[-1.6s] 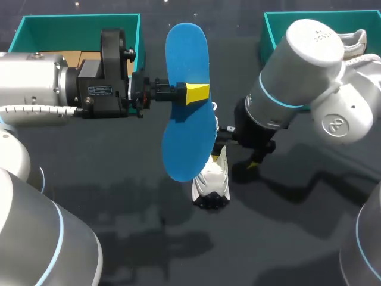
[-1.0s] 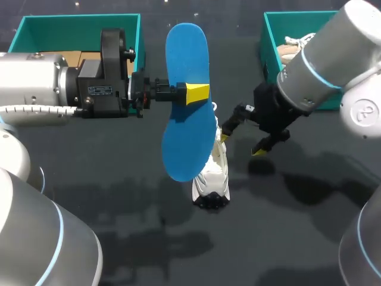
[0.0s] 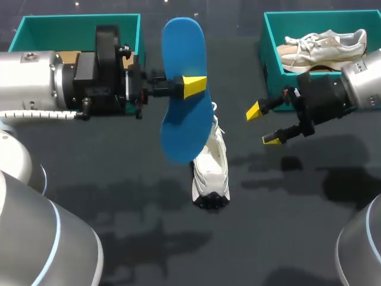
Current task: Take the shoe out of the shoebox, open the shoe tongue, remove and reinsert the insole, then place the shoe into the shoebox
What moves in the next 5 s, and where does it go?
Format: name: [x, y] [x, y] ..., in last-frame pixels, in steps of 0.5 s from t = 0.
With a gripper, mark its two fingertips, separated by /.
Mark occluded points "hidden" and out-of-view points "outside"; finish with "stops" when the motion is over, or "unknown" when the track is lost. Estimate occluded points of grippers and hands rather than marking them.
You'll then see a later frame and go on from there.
blue and black insole: [186, 91] [187, 88] [190, 86] [196, 87] [198, 88] [206, 93] [213, 95] [218, 97] [221, 98] [224, 99] [228, 103]
robot's left gripper: [205, 81]/[206, 83] [203, 83]/[203, 86] [206, 93]/[206, 96] [214, 93]/[213, 96] [215, 94]/[215, 96] [221, 103]/[221, 105] [227, 103]/[226, 105] [235, 104]/[235, 106] [239, 104]/[238, 106] [240, 105]/[239, 107] [221, 88]/[218, 110]
robot's right gripper: [247, 119]/[262, 140] [253, 112]/[260, 137] [256, 92]/[259, 121] [263, 95]/[262, 125] [257, 81]/[251, 114] [254, 78]/[248, 110] [236, 77]/[233, 108] [225, 82]/[225, 100] [223, 88]/[222, 96] [223, 91]/[223, 93] [227, 96]/[227, 97]

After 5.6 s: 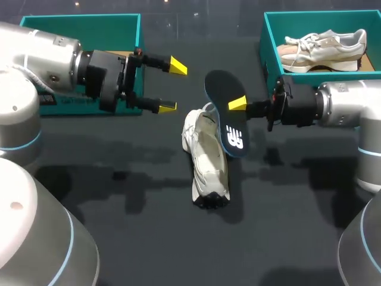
robot's left gripper: [186, 75]/[176, 106] [187, 59]/[170, 86] [193, 52]/[168, 76] [208, 42]/[176, 61] [223, 40]/[186, 54] [227, 50]/[189, 56] [240, 54]/[202, 55] [244, 55]/[207, 53] [244, 48]/[206, 50] [228, 49]/[190, 58] [215, 47]/[180, 65]

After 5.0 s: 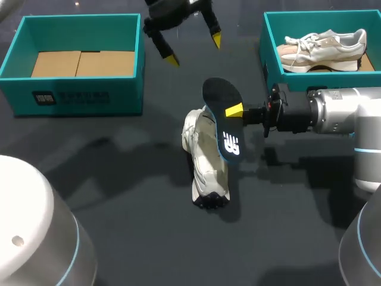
blue and black insole: [225, 119] [225, 119] [225, 119] [225, 119] [225, 119] [225, 119] [225, 119] [226, 111] [221, 111] [216, 111] [214, 111]
robot's left gripper: [215, 47]/[180, 65] [202, 50]/[173, 75] [198, 49]/[174, 77] [194, 56]/[176, 86] [190, 56]/[176, 87] [190, 62]/[179, 93] [194, 70]/[185, 101] [197, 74]/[189, 104] [207, 81]/[202, 100] [216, 85]/[211, 99] [219, 92]/[216, 100]
robot's right gripper: [225, 114]/[225, 116] [225, 114]/[225, 116] [225, 114]/[225, 116] [225, 114]/[225, 116] [225, 114]/[225, 116] [225, 114]/[225, 116] [225, 114]/[225, 116] [226, 106]/[225, 108] [220, 106]/[219, 107] [216, 105]/[215, 107] [214, 106]/[214, 107]

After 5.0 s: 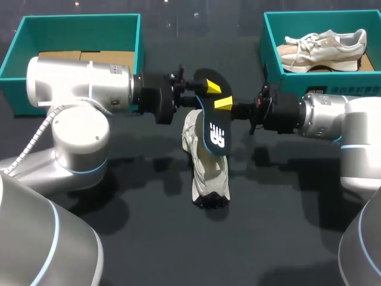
blue and black insole: [214, 111] [214, 111] [211, 113] [201, 117] [187, 122] [188, 128] [193, 134] [196, 140] [194, 144] [194, 146] [198, 148]
robot's left gripper: [219, 92]/[216, 100] [220, 95]/[218, 100] [217, 97]/[216, 99] [207, 100]/[206, 102] [196, 110]/[196, 112] [193, 109]/[192, 111] [203, 123]/[202, 125] [205, 130]/[205, 133] [203, 136]/[202, 138] [202, 142]/[201, 144] [203, 150]/[203, 152]
robot's right gripper: [214, 106]/[214, 107] [214, 106]/[213, 107] [218, 104]/[216, 113] [238, 103]/[232, 124] [239, 122]/[236, 133] [241, 126]/[237, 133] [256, 144]/[254, 142] [257, 155]/[253, 147] [264, 176]/[258, 158] [263, 185]/[257, 163] [255, 195]/[250, 170]

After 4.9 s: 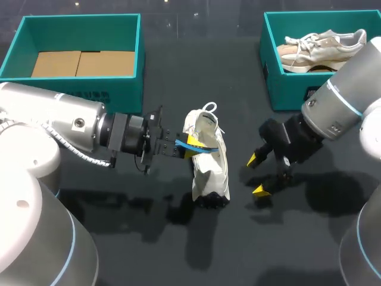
blue and black insole: [197, 148] [200, 151] [207, 149] [214, 146] [214, 151] [216, 153] [219, 152] [220, 149] [218, 149] [216, 151] [215, 153]
robot's left gripper: [202, 149]/[202, 152] [206, 156]/[206, 159] [216, 152]/[216, 154] [223, 150]/[223, 153] [223, 153]/[223, 155] [223, 156]/[222, 159] [225, 156]/[225, 158] [228, 156]/[228, 158] [226, 154]/[226, 156] [222, 156]/[222, 158] [222, 156]/[222, 158]
robot's right gripper: [255, 196]/[250, 171] [251, 191]/[248, 165] [245, 189]/[240, 161] [237, 184]/[233, 157] [233, 186]/[231, 159] stops

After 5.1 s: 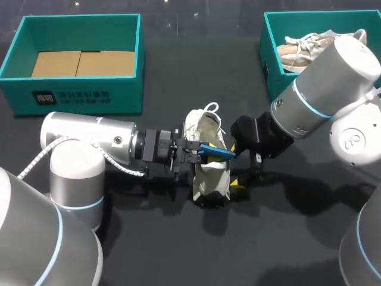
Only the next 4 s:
robot's left gripper: [222, 156]/[222, 158] [218, 159]/[218, 161] [217, 157]/[217, 159] [216, 156]/[216, 158] [218, 150]/[218, 161] [217, 156]/[217, 159] [216, 159]/[215, 161] stops

